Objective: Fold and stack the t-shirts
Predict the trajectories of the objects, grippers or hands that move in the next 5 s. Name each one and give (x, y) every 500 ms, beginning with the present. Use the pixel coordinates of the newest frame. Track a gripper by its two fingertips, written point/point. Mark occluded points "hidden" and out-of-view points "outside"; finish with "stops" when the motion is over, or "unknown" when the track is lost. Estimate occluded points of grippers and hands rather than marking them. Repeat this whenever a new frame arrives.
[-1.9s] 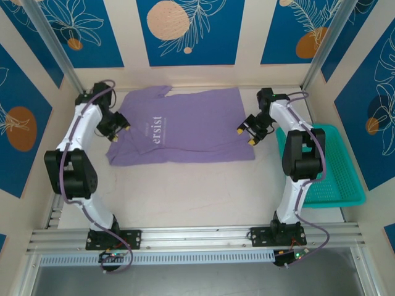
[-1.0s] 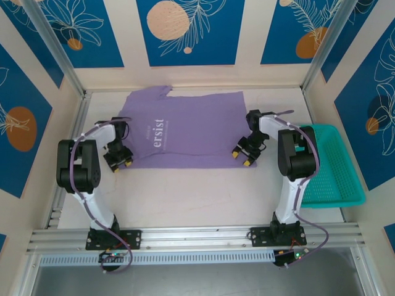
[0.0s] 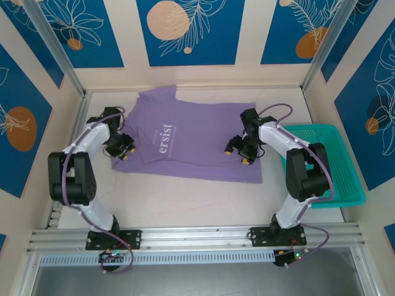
purple t-shirt: (189, 139) (186, 141) (181, 149) stops
robot's left gripper: (128, 156)/(132, 153) (129, 170)/(133, 167) (123, 186)/(130, 180) (134, 188)/(139, 180) (139, 184)/(143, 178) (142, 182)/(142, 182) (146, 168)/(146, 168) (153, 160)/(153, 160) (160, 156)/(160, 156) (161, 152)/(163, 152) (161, 148)/(170, 147)
robot's right gripper: (229, 154)/(242, 161) (201, 146)/(214, 150) (163, 153)/(173, 152) (179, 159)/(189, 158) (182, 158)/(193, 157) (184, 156)/(194, 156) (186, 154)/(196, 154) (189, 155)/(199, 155) (191, 153)/(201, 154) (193, 154)/(203, 155) (195, 153)/(205, 154)

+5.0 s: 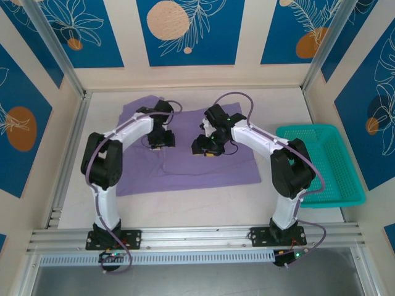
purple t-shirt: (181, 149) (181, 149) (182, 147) (181, 147) (181, 147) (179, 153) (179, 163) stops
robot's left gripper: (160, 147)/(170, 146) (145, 157)/(151, 155) (154, 152)/(160, 149) (133, 153)/(146, 146) (133, 185)/(142, 180) (128, 191)/(139, 186) (127, 201)/(138, 196) (123, 171)/(139, 162) (132, 117)/(149, 108) (136, 114)/(151, 106) (141, 111)/(154, 106)
robot's right gripper: (195, 153)/(205, 154) (196, 153)/(207, 155) (198, 153)/(208, 155) (217, 159)/(228, 163) (229, 177)/(237, 181) (228, 187)/(237, 191) (227, 205)/(236, 209) (222, 185)/(238, 190) (228, 138)/(242, 145) (227, 130)/(240, 136) (227, 123)/(239, 129)

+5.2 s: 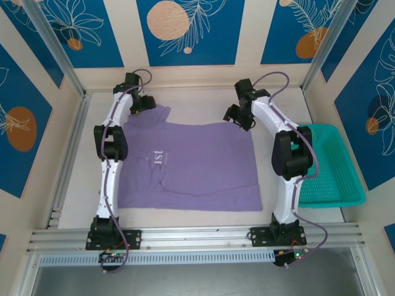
robot's left gripper: (142, 111)/(154, 108) (146, 111)/(150, 110) (150, 112)/(150, 112) (149, 117)/(149, 117) (145, 148)/(160, 147) (143, 144)/(153, 136) (155, 146)/(163, 140) (152, 149)/(164, 143) (143, 148)/(153, 143) (148, 150)/(155, 146) (150, 145)/(154, 142)
robot's right gripper: (229, 121)/(241, 127) (243, 116)/(252, 122) (242, 120)/(249, 124) (241, 122)/(243, 123) stops

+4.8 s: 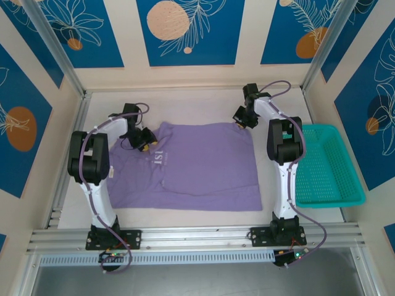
robot's left gripper: (150, 148)/(155, 144) (151, 145)/(153, 144) (151, 140)/(151, 140) (151, 135)/(151, 135) (150, 133)/(150, 133) (147, 100)/(147, 100) (137, 90)/(137, 90) (139, 95)/(139, 95) (135, 114)/(135, 114) (121, 138)/(122, 137) (117, 149)/(118, 148)
robot's right gripper: (240, 125)/(240, 125) (240, 124)/(241, 125) (247, 118)/(253, 122) (247, 118)/(252, 122) (244, 120)/(247, 122) (247, 120)/(247, 120) (251, 111)/(251, 112) (249, 116)/(249, 117) (252, 124)/(252, 124) (256, 139)/(256, 139) (257, 144)/(258, 145)

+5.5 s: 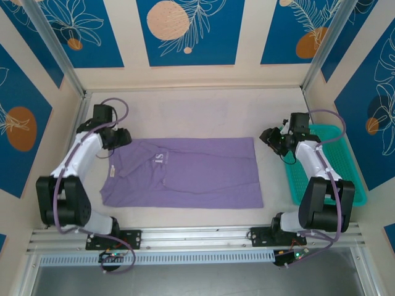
purple t-shirt: (183, 173) (183, 173) (183, 171) (186, 167) (189, 163) stops
robot's left gripper: (118, 143)/(127, 140) (135, 137)/(141, 135) (123, 143)/(130, 142) (118, 127)/(129, 122) (135, 130)/(139, 127) (137, 137)/(142, 134) stops
robot's right gripper: (262, 138)/(269, 144) (235, 141)/(238, 143) (238, 138)/(242, 141) (235, 115)/(243, 121) (170, 116)/(178, 119) (154, 131)/(160, 133) (152, 133)/(159, 134) (151, 137)/(156, 138) (154, 137)/(162, 138) (154, 139)/(159, 139) (157, 142)/(159, 142)

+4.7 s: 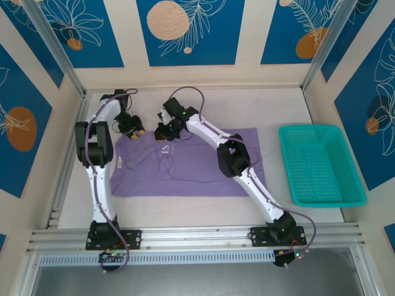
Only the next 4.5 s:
robot's right gripper: (156, 140)/(158, 140) (158, 143)/(160, 143) (163, 153)/(166, 152) (166, 141)/(174, 142) (155, 135)/(163, 136) (157, 143)/(160, 144) (160, 151)/(162, 151) (169, 162)/(172, 161) (172, 155)/(178, 153) (148, 143)/(150, 143)

